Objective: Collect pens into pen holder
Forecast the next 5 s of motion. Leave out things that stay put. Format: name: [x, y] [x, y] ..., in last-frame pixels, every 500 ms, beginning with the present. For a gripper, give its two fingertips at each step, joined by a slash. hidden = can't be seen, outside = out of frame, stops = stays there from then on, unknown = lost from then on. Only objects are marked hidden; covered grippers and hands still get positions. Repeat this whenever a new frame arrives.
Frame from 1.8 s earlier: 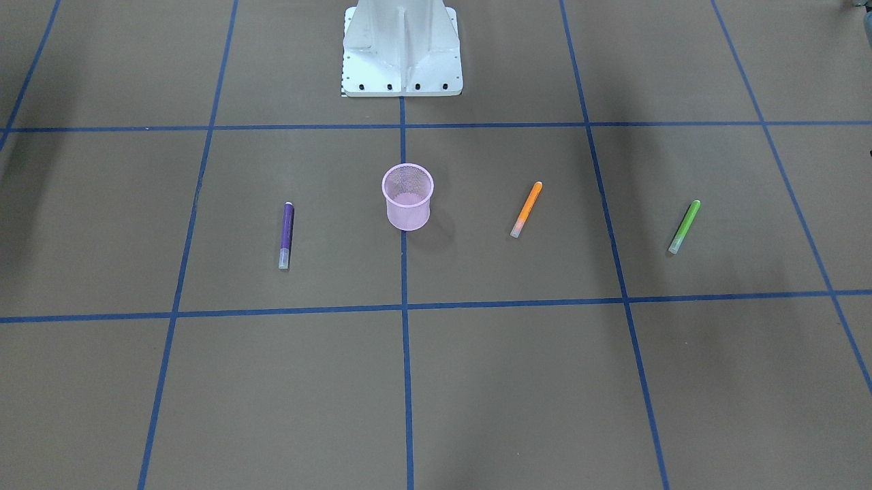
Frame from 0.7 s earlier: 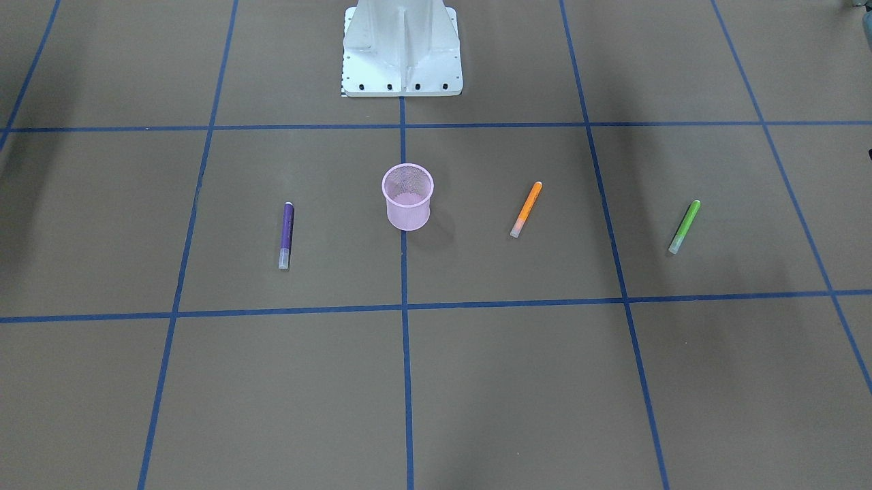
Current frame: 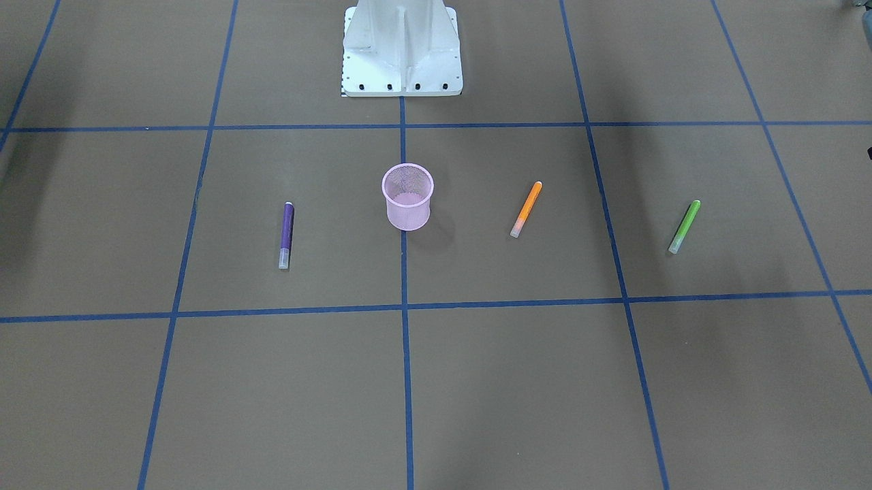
robot's right gripper: outside outside outside outside outside outside outside outside outside outside [10, 255]/[0, 256]

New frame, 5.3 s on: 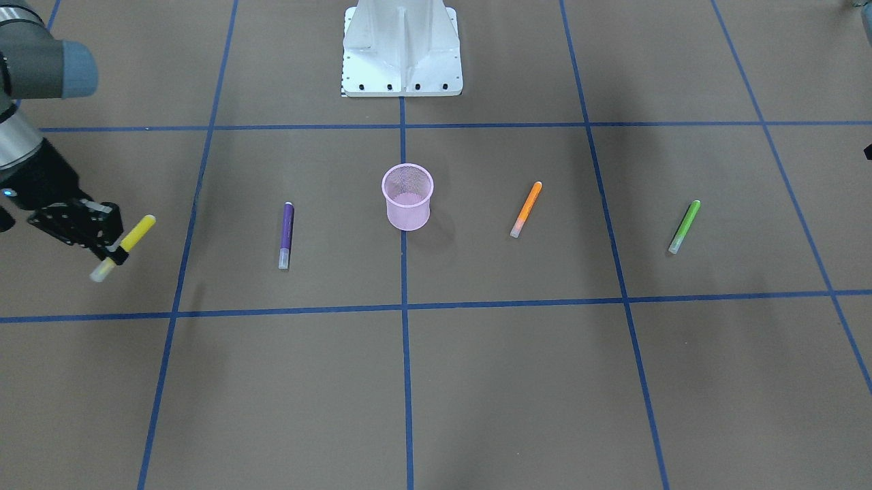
yellow pen: [123, 248] [215, 240] [295, 216] [374, 189] [389, 190] [397, 195] [405, 199] stops
robot's left gripper: outside/[868, 157] outside/[867, 159] outside/[868, 160] outside/[869, 162] outside/[869, 162] outside/[869, 164] outside/[841, 173] [808, 199]/[761, 189] [726, 211]/[680, 197] [622, 214]/[576, 199] [551, 212]/[515, 197]
robot's right gripper: [118, 262]/[109, 262] [254, 245]/[246, 245] [337, 211]/[328, 211] [376, 196]/[366, 196] [397, 201]/[388, 201] [399, 201]/[389, 201] [410, 192]/[372, 192] [369, 181]/[319, 181] [294, 191]/[242, 190] [220, 193]/[166, 193] [186, 192]/[131, 193]

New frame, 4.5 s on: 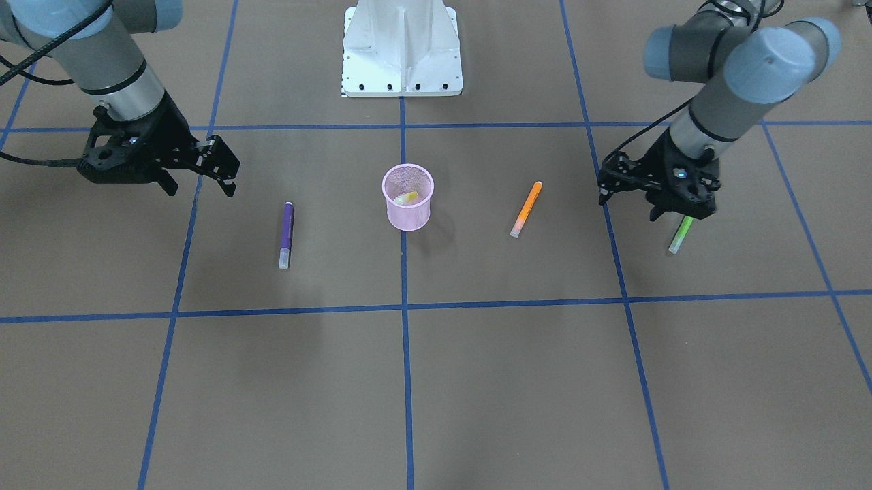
orange pen: [526, 210] [526, 210] [526, 210] [526, 210] [526, 210] [526, 210] [526, 210] hidden hidden hidden [416, 178]
robot's left gripper: [622, 215]/[577, 199] [552, 212]/[515, 197] [529, 229]/[499, 214] [531, 229]/[505, 215] [538, 228]/[512, 215] [537, 226]/[514, 216] [534, 225]/[517, 217] [526, 217]/[519, 213] [487, 192]/[479, 189] [437, 186]/[429, 181] [412, 180]/[403, 176]
robot's right gripper: [220, 193]/[167, 193] [186, 192]/[132, 193] [179, 192]/[124, 194] [178, 193]/[123, 194] [179, 193]/[124, 194] [180, 193]/[125, 194] [182, 193]/[128, 194] [182, 192]/[128, 194] [179, 193]/[124, 195] stops

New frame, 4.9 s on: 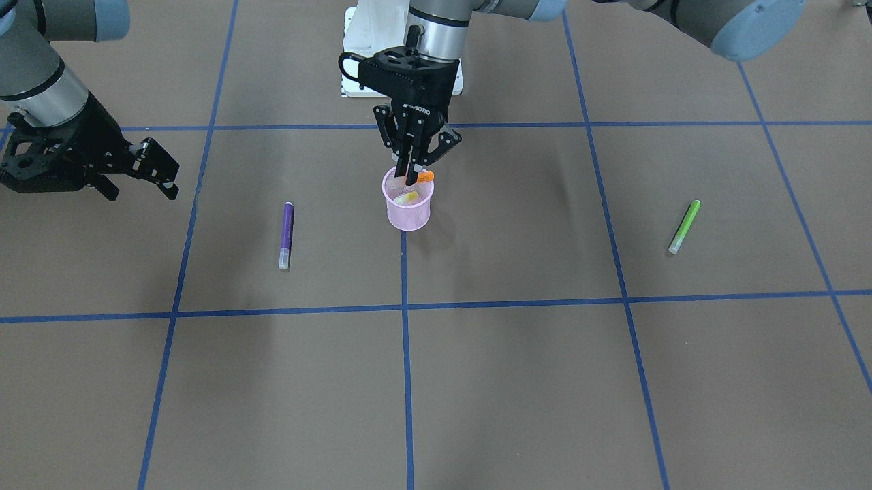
orange pen: [417, 177] [412, 182] [407, 187] [402, 191] stops
robot's left gripper: [410, 184]/[402, 180] [416, 169]/[407, 166] [402, 179]/[394, 176] [402, 183]/[390, 178] [420, 170]/[376, 150] [517, 176]/[466, 153] [596, 165]/[542, 147] [603, 162]/[548, 145] stops
robot's right gripper: [174, 196]/[119, 198] [175, 197]/[120, 198] [175, 198]/[120, 199] [174, 200]/[119, 200] [196, 215]/[142, 213] [260, 238]/[210, 236] [294, 239]/[249, 235] [297, 245]/[255, 239] [294, 244]/[263, 242] [300, 241]/[272, 241] [294, 241]/[280, 241]

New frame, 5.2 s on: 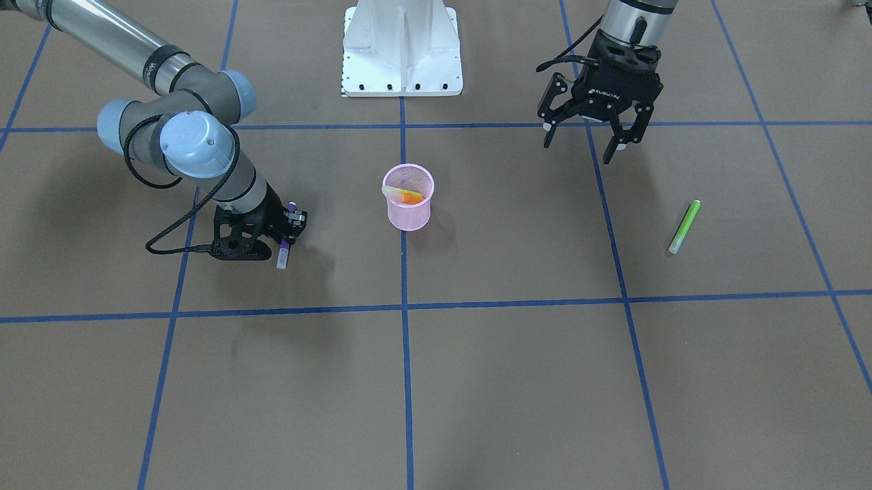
purple pen: [286, 235] [301, 224] [316, 213] [340, 201] [371, 189] [384, 187] [397, 186] [405, 188] [409, 194] stops
robot's left gripper: [603, 162]/[548, 147] [604, 159]/[549, 143] [615, 158]/[561, 142] [626, 163]/[573, 149] [631, 171]/[578, 159] [632, 174]/[579, 161] [632, 174]/[579, 162] [632, 174]/[579, 162] [633, 175]/[581, 162] [660, 186]/[606, 173] [719, 209]/[667, 189]
robot's right gripper: [292, 240]/[284, 240] [298, 237]/[290, 237] [313, 222]/[304, 221] [347, 204]/[337, 202] [377, 192]/[368, 190] [399, 190]/[389, 189] [408, 197]/[399, 196] [410, 196]/[399, 195] [430, 190]/[383, 187] [406, 188]/[352, 187] [340, 185]/[284, 183]

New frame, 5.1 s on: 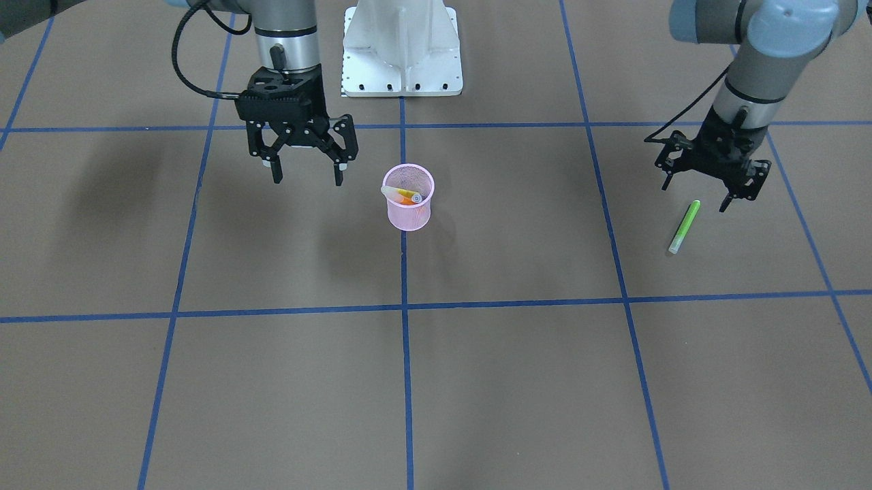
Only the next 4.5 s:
green pen: [684, 227] [684, 227] [684, 227] [684, 227] [684, 227] [684, 227] [684, 227] [679, 226] [658, 221] [638, 216]
robot's left gripper: [723, 212]/[671, 191] [729, 228]/[682, 204] [716, 230]/[673, 204] [712, 244]/[670, 218] [712, 251]/[672, 227] [706, 248]/[673, 228] [696, 246]/[668, 228] [693, 245]/[669, 230] [684, 240]/[675, 235] [657, 233]/[650, 228]
robot's right gripper: [332, 184]/[276, 182] [277, 190]/[222, 184] [203, 204]/[143, 197] [117, 210]/[56, 205] [50, 207]/outside [45, 205]/outside stops

